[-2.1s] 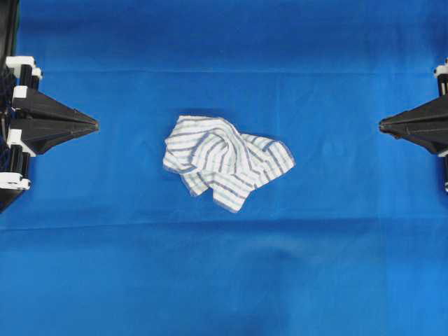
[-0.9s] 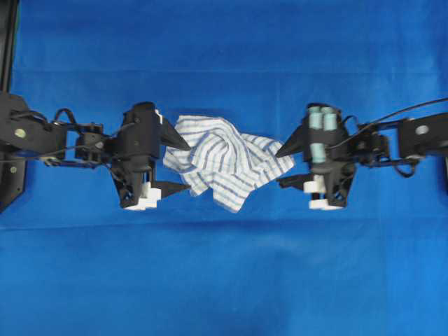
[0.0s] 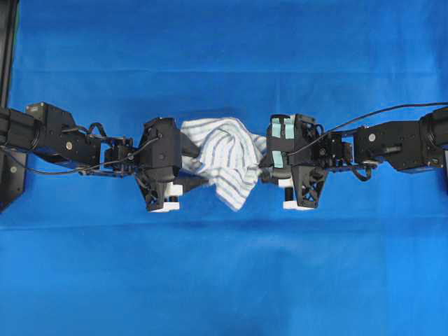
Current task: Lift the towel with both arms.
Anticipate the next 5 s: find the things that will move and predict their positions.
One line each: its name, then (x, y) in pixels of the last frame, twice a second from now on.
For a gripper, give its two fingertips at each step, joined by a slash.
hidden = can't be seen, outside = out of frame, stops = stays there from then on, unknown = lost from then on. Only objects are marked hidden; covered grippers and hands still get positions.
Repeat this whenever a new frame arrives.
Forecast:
white towel with blue stripes: (225, 159) (225, 163) (225, 152) (226, 118) (227, 122) (228, 127) stops
robot's left gripper: (200, 165)/(200, 188) (197, 174)/(197, 179) (193, 156)/(193, 163) (179, 121)/(179, 129) (175, 91)/(175, 100) (175, 43)/(175, 107) (179, 66)/(177, 133) (197, 113)/(194, 166) (206, 145)/(204, 189) (211, 152)/(210, 194) (209, 166)/(209, 174)
robot's right gripper: (263, 184)/(262, 159) (266, 175)/(266, 162) (270, 153)/(270, 136) (280, 109)/(280, 88) (283, 97)/(283, 74) (281, 88)/(288, 22) (281, 102)/(286, 40) (268, 145)/(272, 98) (258, 180)/(261, 139) (251, 185)/(254, 146) (246, 173)/(247, 156)

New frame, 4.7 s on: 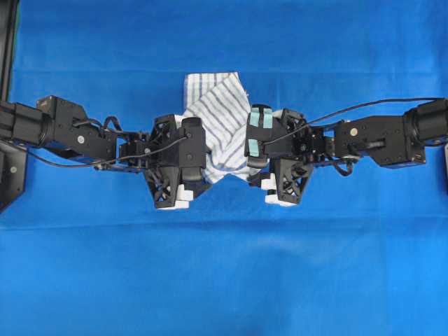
white towel with blue stripes: (228, 130) (225, 130) (215, 137) (212, 137) (216, 105) (219, 90) (223, 81) (223, 111) (223, 142) (223, 148) (223, 148)
robot's left gripper: (212, 153)/(210, 193) (207, 168)/(207, 173) (200, 161)/(200, 166) (197, 133)/(197, 139) (187, 96)/(187, 104) (185, 80)/(184, 88) (182, 46)/(181, 95) (183, 46)/(180, 119) (197, 111)/(193, 167) (203, 140)/(201, 186) (206, 155)/(204, 196)
robot's right gripper: (249, 186)/(252, 147) (247, 171)/(248, 158) (247, 160)/(248, 146) (248, 124)/(250, 105) (271, 70)/(273, 46) (283, 54)/(286, 29) (282, 63)/(287, 18) (280, 80)/(289, 7) (273, 138)/(279, 86) (265, 168)/(271, 125) (262, 191)/(266, 152)

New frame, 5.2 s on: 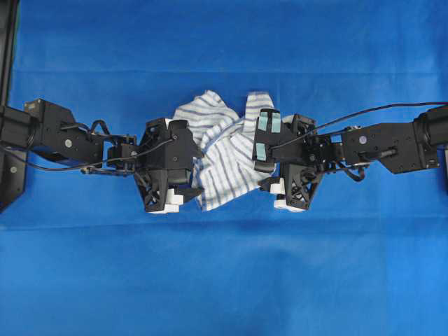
white towel with blue stripes: (223, 148) (223, 144) (219, 140) (214, 137) (219, 115) (224, 94) (229, 82) (240, 121) (245, 138) stops
robot's left gripper: (206, 157)/(204, 197) (202, 173)/(201, 179) (200, 162)/(200, 168) (194, 134)/(194, 142) (175, 96)/(174, 106) (167, 71)/(166, 81) (168, 43)/(164, 108) (175, 52)/(170, 130) (213, 106)/(210, 166) (227, 148)/(225, 196) (225, 159)/(224, 203)
robot's right gripper: (259, 191)/(263, 152) (260, 175)/(261, 162) (248, 162)/(250, 148) (247, 123)/(249, 105) (272, 59)/(276, 35) (289, 40)/(294, 14) (284, 55)/(292, 2) (282, 87)/(293, 17) (277, 147)/(285, 96) (277, 174)/(282, 132) (276, 186)/(280, 147)

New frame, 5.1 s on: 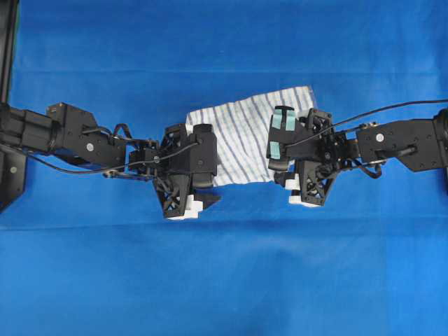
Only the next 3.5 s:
white towel with blue stripes: (245, 138) (246, 140) (243, 142) (236, 128) (226, 89) (218, 50) (218, 89) (218, 127)
robot's left gripper: (225, 161)/(223, 203) (225, 180)/(225, 183) (220, 172)/(220, 176) (202, 148)/(202, 152) (165, 109)/(165, 114) (138, 85)/(137, 91) (142, 66)/(140, 97) (141, 38)/(136, 122)
robot's right gripper: (276, 186)/(279, 147) (276, 176)/(278, 158) (267, 165)/(269, 146) (262, 133)/(266, 110) (256, 79)/(262, 49) (255, 38)/(261, 1) (251, 44)/(259, 3) (252, 66)/outside

